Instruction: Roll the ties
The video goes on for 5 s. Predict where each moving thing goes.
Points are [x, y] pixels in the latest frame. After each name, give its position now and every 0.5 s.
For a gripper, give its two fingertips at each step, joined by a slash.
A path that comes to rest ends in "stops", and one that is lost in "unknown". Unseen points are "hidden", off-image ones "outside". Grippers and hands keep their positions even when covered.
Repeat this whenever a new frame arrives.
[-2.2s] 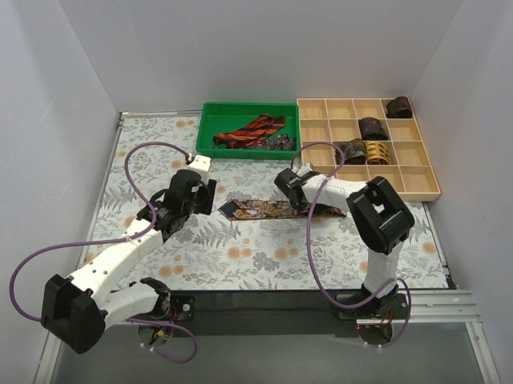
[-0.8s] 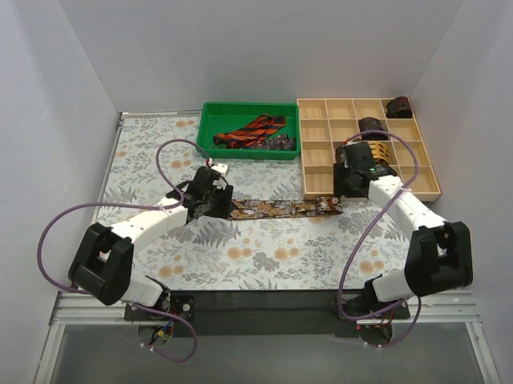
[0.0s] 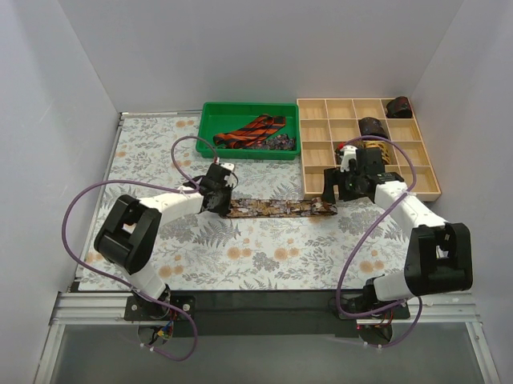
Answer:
brown floral patterned tie: [278, 208] [244, 203] [242, 202] [242, 202] [243, 203] [243, 203] [245, 204] [253, 206] stops
robot's left gripper: [230, 209]/[233, 207] [199, 201]/[203, 199] [186, 197]/[201, 191] [184, 192]/[200, 184] [184, 192]/[201, 184] [187, 192]/[203, 183] [237, 193]/[252, 184] [276, 202]/[287, 195] [282, 205]/[287, 201] [284, 204]/[289, 201] [286, 203]/[290, 200]
robot's right gripper: [323, 198]/[340, 194] [297, 208]/[309, 191] [285, 214]/[290, 194] [285, 219]/[289, 200] [286, 218]/[288, 207] [285, 218]/[287, 205] [287, 197]/[301, 178] [298, 207]/[315, 205] [294, 205]/[306, 206] [289, 206]/[298, 208] [291, 204]/[297, 206]

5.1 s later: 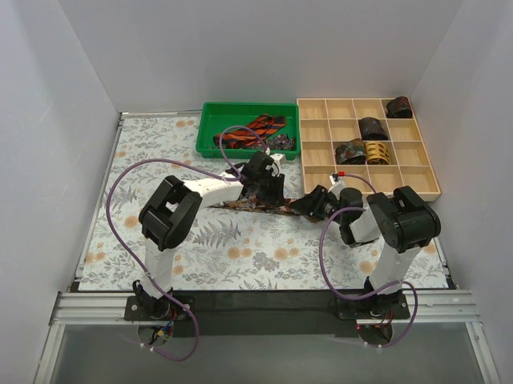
brown floral patterned tie: [256, 206] [258, 206] [259, 206] [279, 209] [293, 211] [292, 212] [288, 213] stops
robot's left gripper: [286, 203]/[290, 200] [287, 203]/[291, 201] [277, 209]/[287, 203] [226, 191]/[238, 184] [205, 203]/[217, 196] [201, 202]/[214, 196] [201, 202]/[213, 196] [221, 200]/[233, 193] [301, 202]/[314, 197] [313, 205]/[319, 202] [309, 209]/[313, 207]
robot's right gripper: [292, 204]/[297, 206] [293, 204]/[295, 206] [301, 205]/[302, 205] [328, 197]/[329, 197] [341, 197]/[342, 197] [324, 207]/[325, 206] [311, 210]/[318, 204] [296, 198]/[315, 188] [332, 200]/[354, 205] [330, 200]/[344, 206] [323, 205]/[333, 209]

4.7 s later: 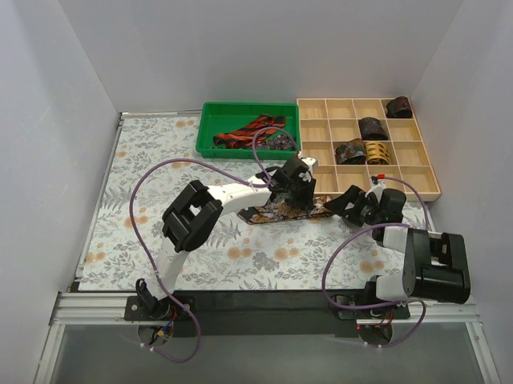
brown floral patterned tie: [287, 211] [287, 210] [291, 209] [305, 212] [305, 214] [308, 214] [303, 216] [301, 216] [293, 215] [280, 213] [266, 212]
robot's left gripper: [313, 206]/[318, 204] [309, 209]/[313, 207] [303, 211]/[311, 207] [268, 194]/[278, 190] [269, 204]/[280, 200] [275, 213]/[279, 211] [262, 214]/[264, 213] [245, 211]/[252, 207] [277, 213]/[278, 213] [265, 214]/[265, 214] [234, 209]/[236, 209]
robot's right gripper: [327, 205]/[339, 211] [319, 205]/[327, 208] [323, 206]/[324, 207] [337, 203]/[341, 204] [334, 205]/[348, 207] [333, 197]/[348, 197] [328, 204]/[340, 205] [327, 209]/[338, 213] [327, 209]/[337, 213] [324, 211]/[337, 216] [291, 200]/[308, 185]

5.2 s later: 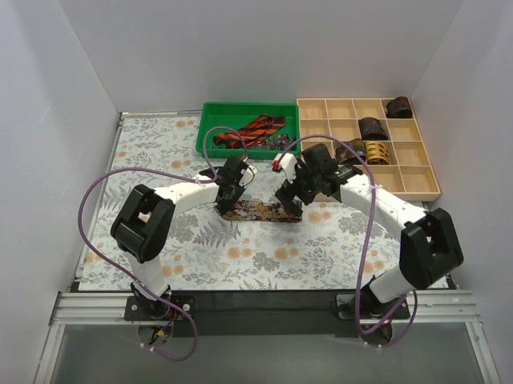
robot's left gripper: [232, 207]/[235, 206] [232, 207]/[235, 207] [228, 208]/[230, 208] [226, 207]/[228, 207] [226, 207]/[228, 206] [226, 207]/[228, 206] [225, 206]/[227, 206] [222, 207]/[229, 204] [250, 184]/[262, 177] [288, 212]/[298, 208] [292, 211]/[297, 209]
robot's right gripper: [286, 209]/[297, 189] [286, 221]/[290, 202] [289, 222]/[291, 214] [293, 229]/[296, 213] [279, 219]/[283, 202] [282, 219]/[284, 213] [287, 223]/[289, 216] [289, 233]/[293, 212] [299, 201]/[317, 189] [301, 212]/[316, 211] [298, 216]/[310, 218]

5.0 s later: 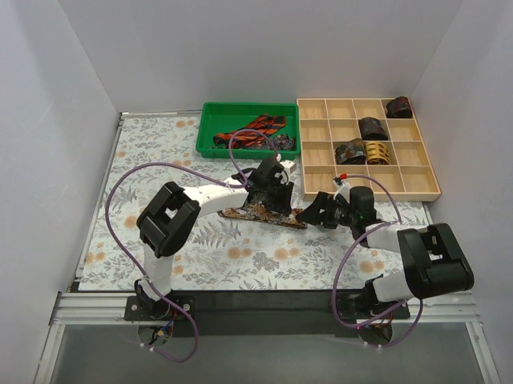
brown floral patterned tie: [262, 215] [263, 215] [265, 216] [267, 216] [279, 217] [306, 216] [313, 222] [314, 228] stops
robot's left gripper: [292, 211]/[297, 209] [292, 209]/[295, 207] [293, 209]/[296, 207] [288, 214]/[292, 210] [262, 205]/[275, 198] [216, 198]/[230, 191] [206, 203]/[220, 197] [205, 203]/[219, 196] [209, 204]/[223, 197] [261, 226]/[274, 222] [288, 237]/[294, 237]
robot's right gripper: [298, 216]/[310, 218] [296, 212]/[305, 216] [297, 212]/[302, 216] [297, 218]/[298, 219] [310, 199]/[313, 199] [332, 198]/[335, 197] [336, 206]/[338, 204] [326, 218]/[328, 215] [312, 224]/[319, 215] [302, 213]/[317, 201] [330, 203]/[351, 202]

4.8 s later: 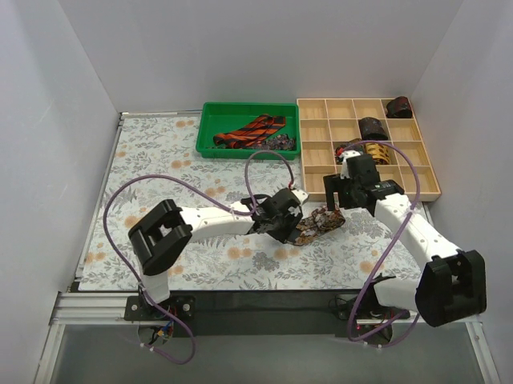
brown floral patterned tie: [315, 226] [313, 225] [304, 222] [297, 219] [297, 220] [297, 221] [300, 221] [303, 220] [312, 213] [322, 216] [325, 222]
robot's left gripper: [287, 235]/[295, 234] [282, 231]/[286, 231] [265, 214]/[274, 213] [293, 193]/[305, 189] [306, 215]/[314, 211] [306, 220]/[313, 216] [308, 222]/[313, 219] [308, 223]/[314, 220] [265, 201]/[280, 194] [203, 198]/[220, 191] [195, 200]/[211, 192]
robot's right gripper: [329, 204]/[350, 200] [328, 204]/[347, 206] [323, 211]/[339, 214] [325, 212]/[339, 217] [322, 216]/[334, 222] [317, 216]/[327, 221] [314, 216]/[321, 219] [317, 218]/[319, 219] [325, 204]/[329, 204] [330, 203]/[334, 201] [324, 222]/[327, 218]

